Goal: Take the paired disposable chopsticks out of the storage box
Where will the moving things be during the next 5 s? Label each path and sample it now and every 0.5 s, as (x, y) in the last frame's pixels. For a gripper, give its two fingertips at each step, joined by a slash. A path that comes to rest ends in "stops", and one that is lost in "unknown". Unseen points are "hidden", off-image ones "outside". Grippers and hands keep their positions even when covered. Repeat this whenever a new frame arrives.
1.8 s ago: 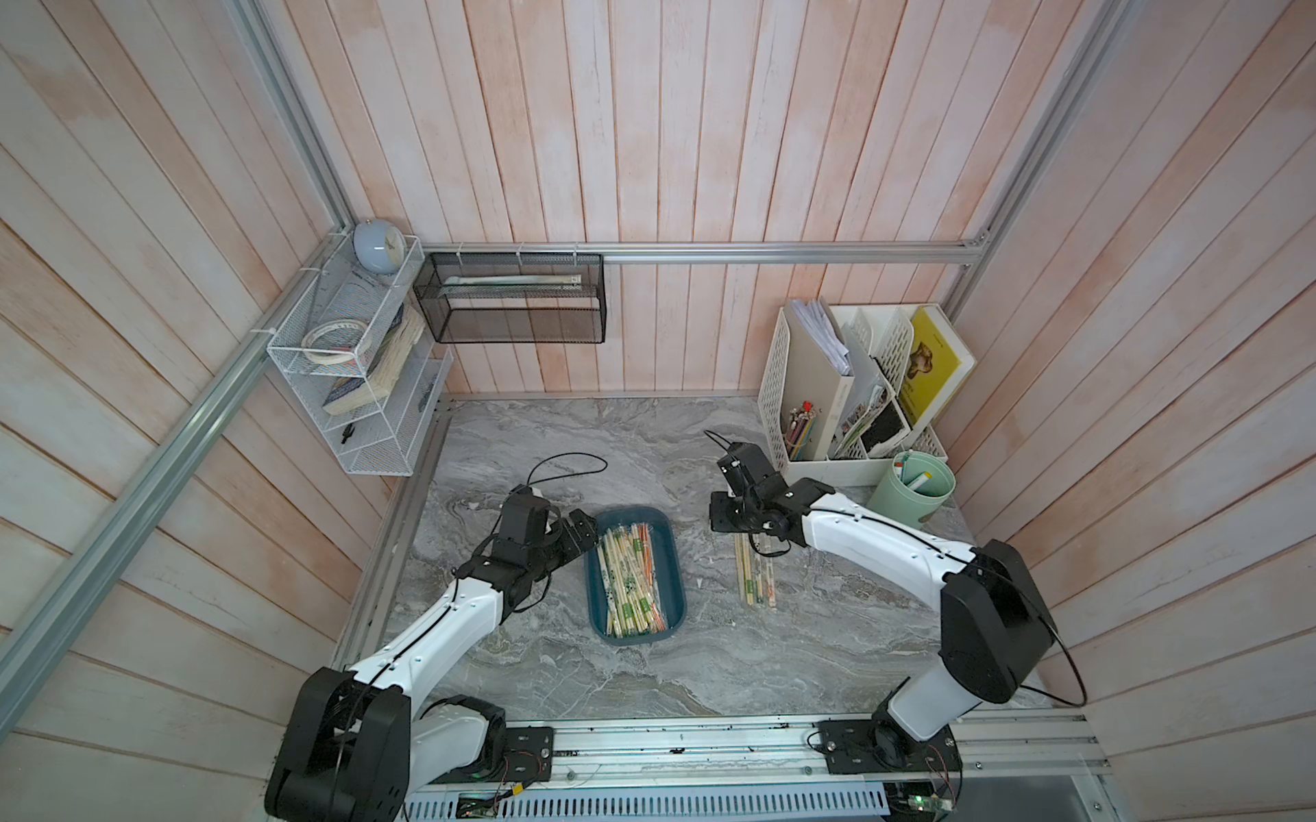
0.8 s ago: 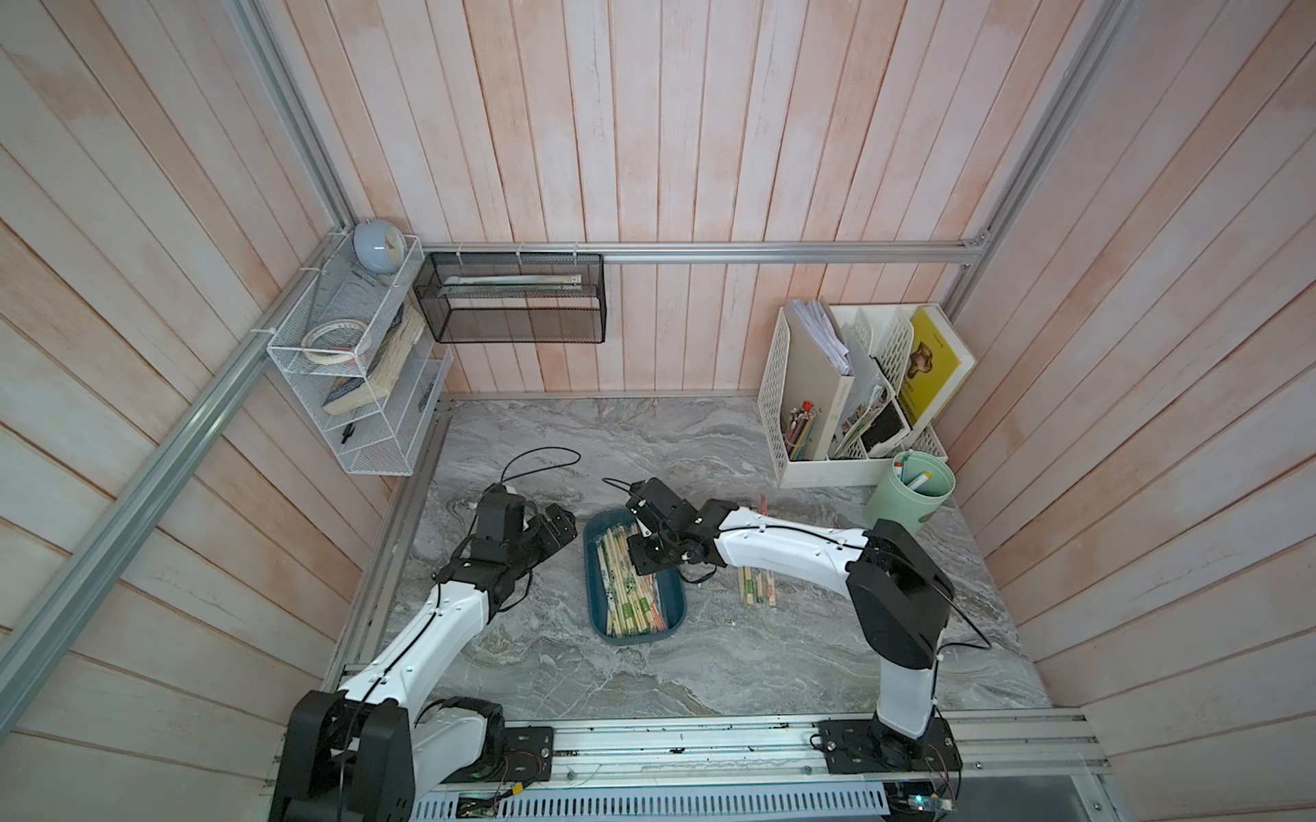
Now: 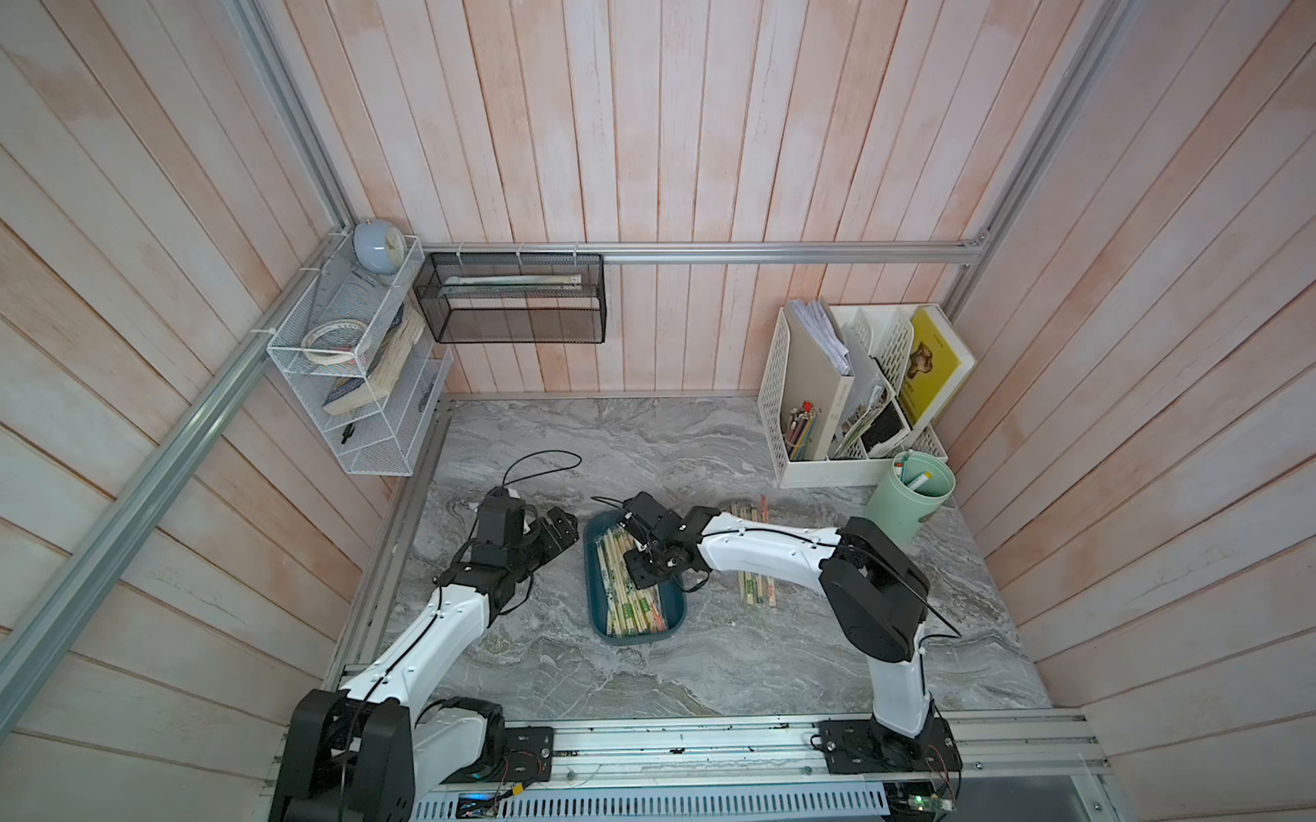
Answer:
chopstick pair in red-printed wrapper: (650, 571) (650, 571) (650, 571) (650, 570) (655, 558) (691, 546) (715, 553) (725, 562) stops
robot's right gripper: (636, 574)/(645, 570) (634, 577)/(644, 572) (635, 578)/(642, 575) (637, 577)/(641, 576) (648, 557)/(651, 556) (677, 527)/(680, 527) (714, 548)/(718, 548) (724, 547)/(728, 547) (723, 547)/(733, 548) (707, 537)/(718, 538) (697, 557)/(708, 558)

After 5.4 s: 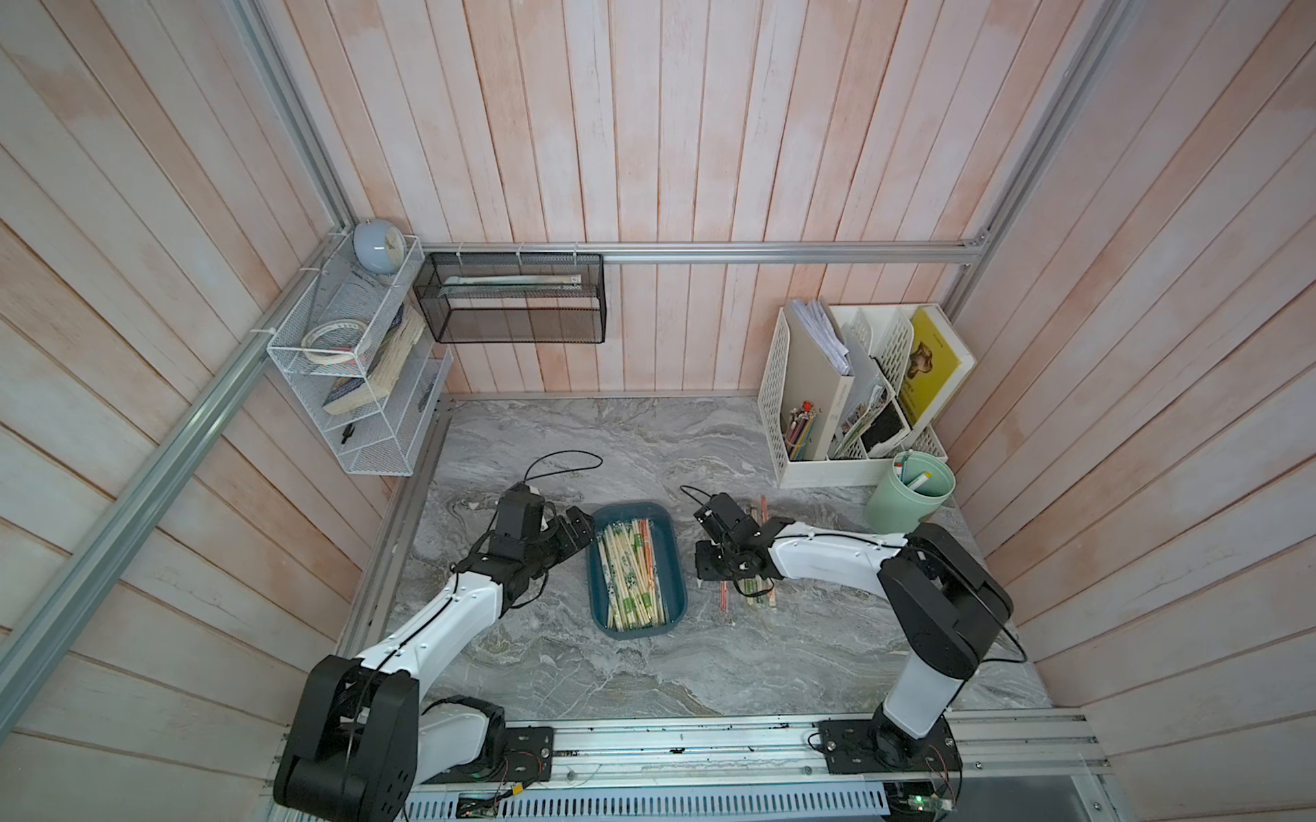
robot's right gripper: (702, 566)/(713, 566) (718, 569)/(729, 569) (685, 525)/(697, 525) (642, 540)/(652, 538) (642, 559)/(649, 556) stops

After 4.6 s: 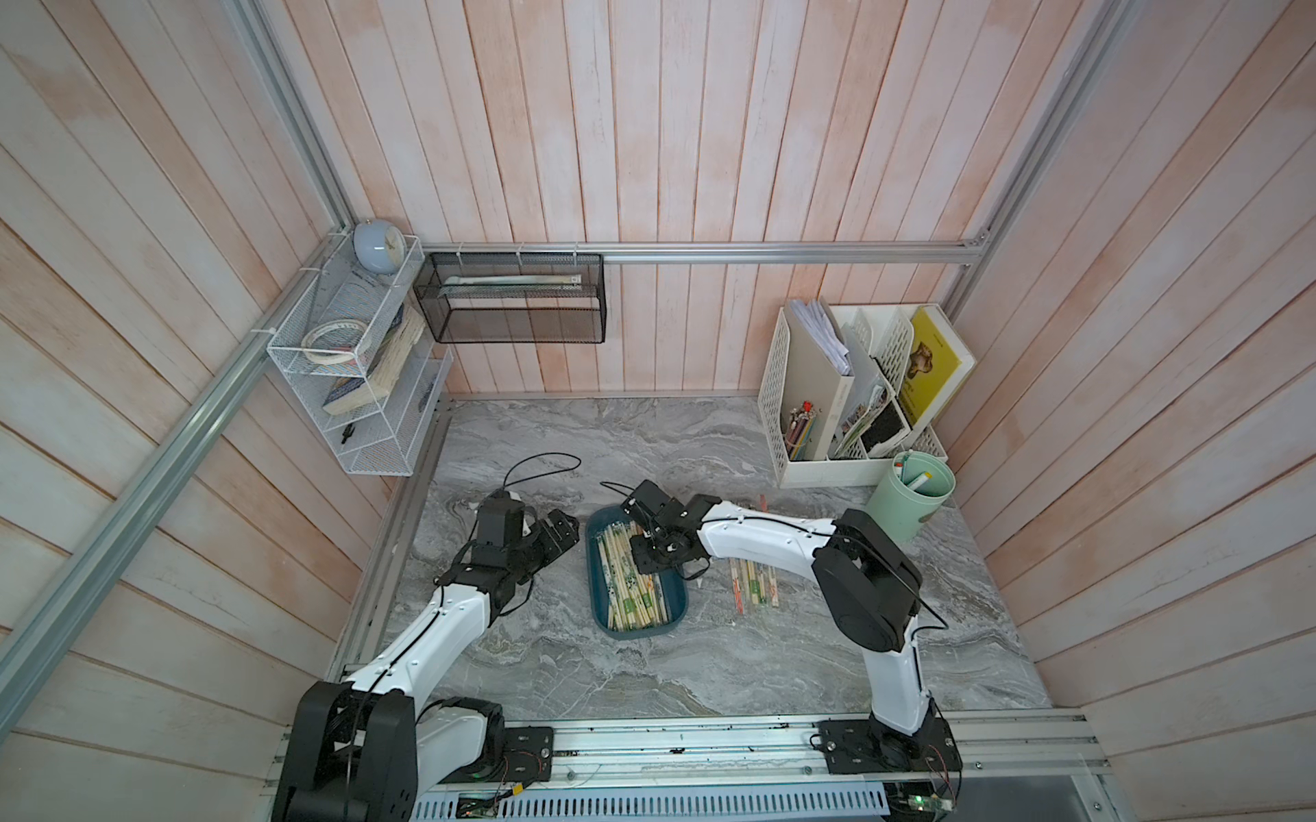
chopstick pair in red-printed wrapper: (652, 569) (655, 569) (656, 566) (656, 561) (656, 561) (655, 562) (652, 563) (652, 563) (654, 565) (664, 549) (714, 540)
robot's right gripper: (643, 561)/(653, 558) (645, 563)/(649, 562) (646, 557)/(648, 556) (647, 542)/(648, 542) (647, 551)/(648, 551) (643, 539)/(644, 539) (639, 535)/(654, 534) (638, 557)/(654, 553) (644, 561)/(647, 561) (658, 542)/(660, 542) (708, 530)/(710, 530)

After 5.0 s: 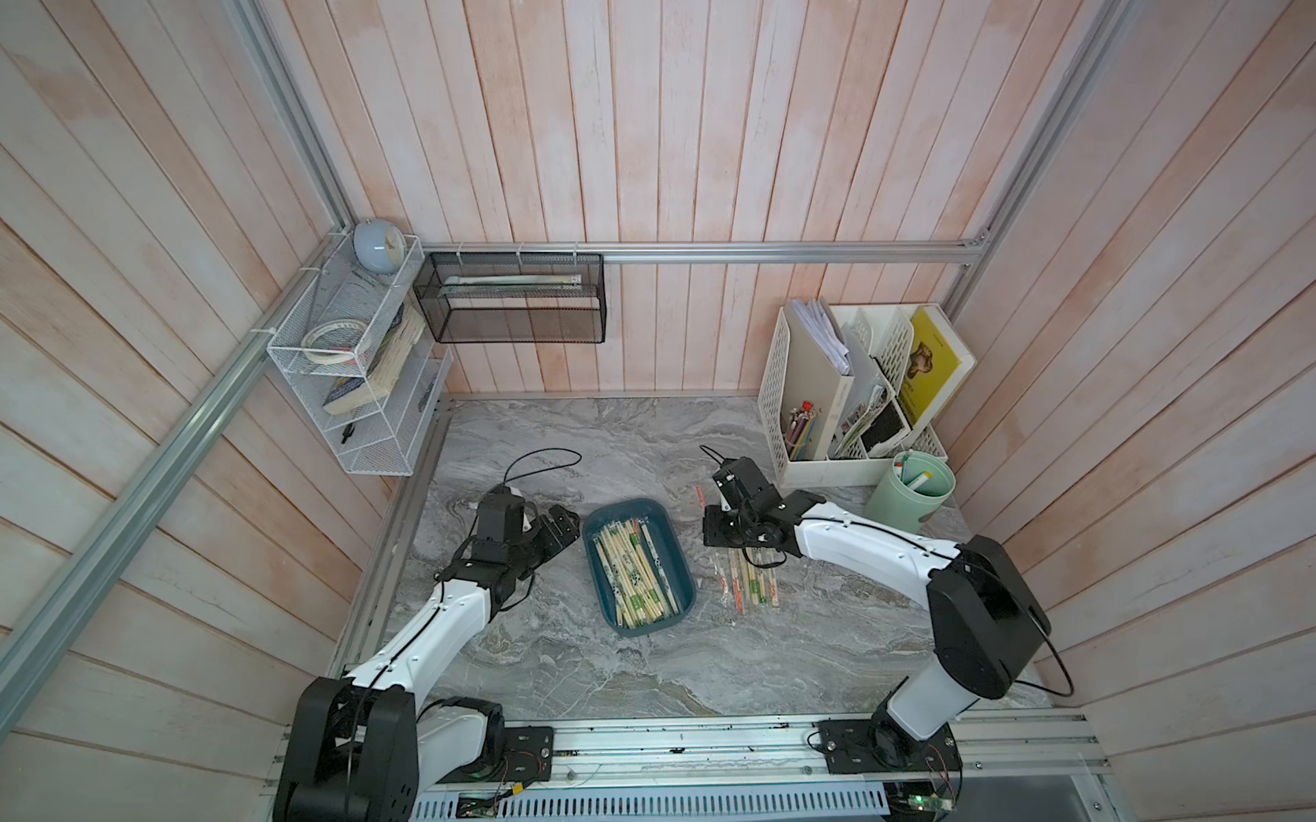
robot's left gripper: (543, 547)/(578, 519) (546, 547)/(581, 520) (551, 548)/(587, 521) (555, 551)/(591, 524) (560, 546)/(595, 518) (564, 533)/(598, 505) (546, 528)/(583, 500) (518, 527)/(555, 499) (517, 538)/(553, 509) stops
robot's right gripper: (708, 530)/(710, 530) (715, 543)/(718, 544) (716, 542)/(725, 543) (716, 548)/(727, 549) (683, 573)/(693, 572) (665, 574)/(676, 572) (645, 540)/(666, 537) (613, 551)/(628, 546) (610, 575)/(622, 570) (610, 583)/(619, 579) (611, 580)/(613, 579)

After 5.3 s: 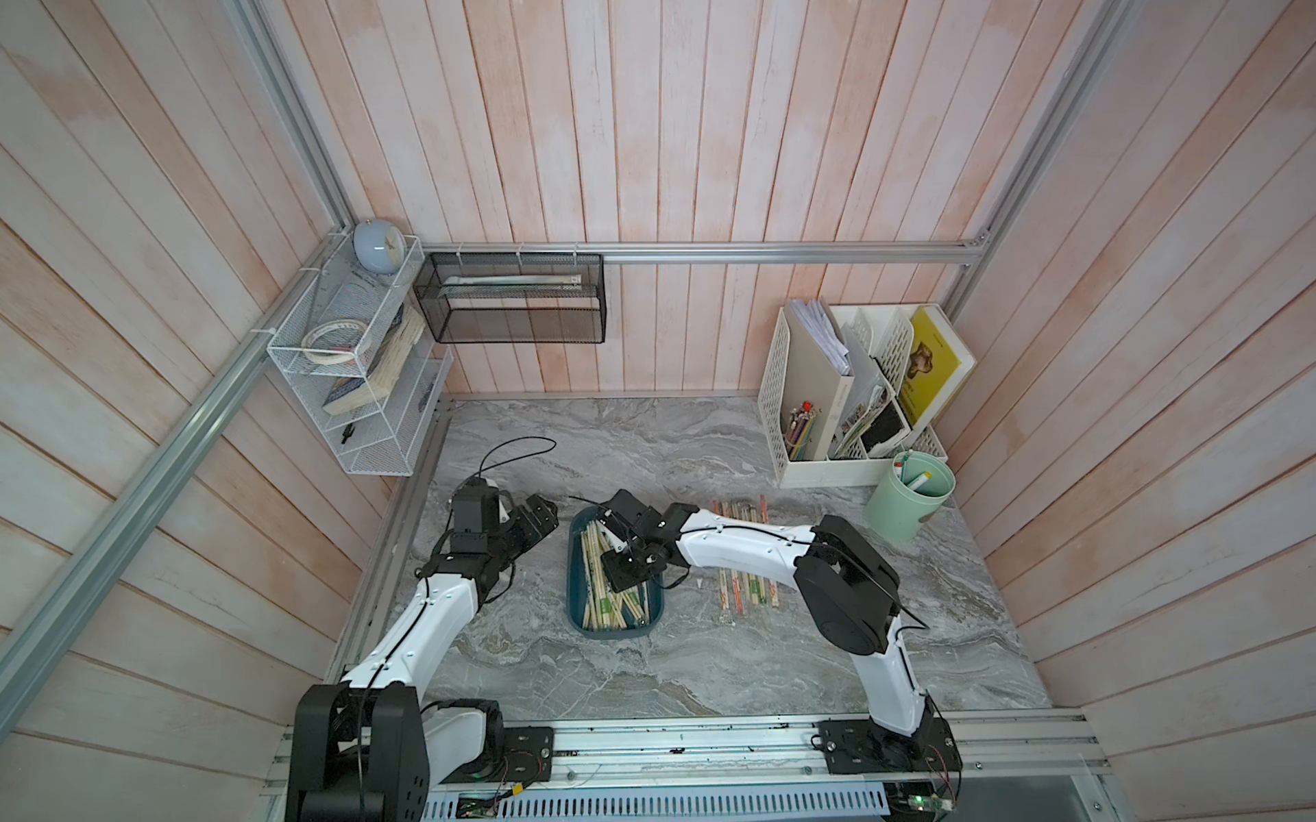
chopstick pair in green-printed wrapper: (615, 573) (615, 573) (615, 573) (615, 573) (615, 573) (615, 573) (615, 568) (620, 547) (662, 546) (697, 552) (707, 561)
robot's left gripper: (520, 537)/(555, 508) (520, 537)/(556, 507) (521, 536)/(556, 507) (522, 536)/(557, 507) (523, 539)/(557, 509) (522, 537)/(557, 508) (522, 537)/(557, 509) (522, 537)/(557, 509) (536, 535)/(573, 508) (551, 537)/(589, 512) (558, 539)/(597, 514)
robot's right gripper: (613, 578)/(615, 577) (633, 563)/(634, 563) (633, 542)/(634, 542) (621, 560)/(631, 558) (606, 568)/(617, 565) (599, 572)/(609, 569) (601, 572)/(604, 571) (614, 552)/(616, 552) (660, 525)/(663, 526) (694, 551)/(697, 552) (703, 551)/(707, 551)

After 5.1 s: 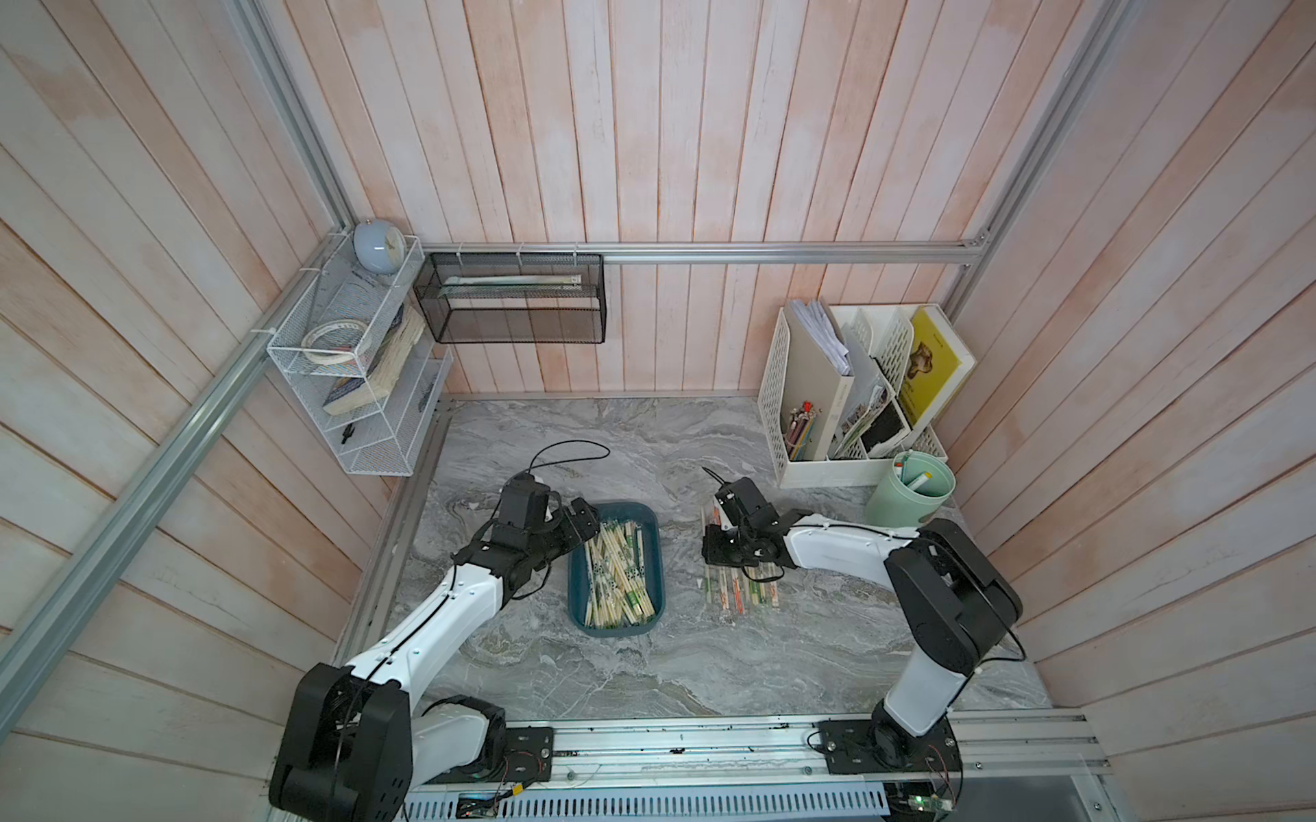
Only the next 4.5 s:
teal storage box: (615, 569) (615, 569) (604, 569) (616, 573) (621, 573) (618, 573) (614, 570) (602, 569) (589, 569) (586, 569)
robot's left gripper: (560, 539)/(598, 514) (562, 540)/(601, 516) (560, 558)/(603, 536) (573, 553)/(618, 539) (569, 545)/(614, 532) (573, 542)/(617, 532) (575, 553)/(619, 543) (561, 550)/(607, 536) stops
robot's right gripper: (703, 552)/(709, 553) (701, 551)/(712, 553) (652, 565)/(663, 563) (666, 572)/(685, 570) (673, 560)/(693, 558) (646, 569)/(665, 566) (662, 564)/(682, 562) (656, 589)/(675, 587) (645, 575)/(664, 573) (676, 554)/(694, 554)

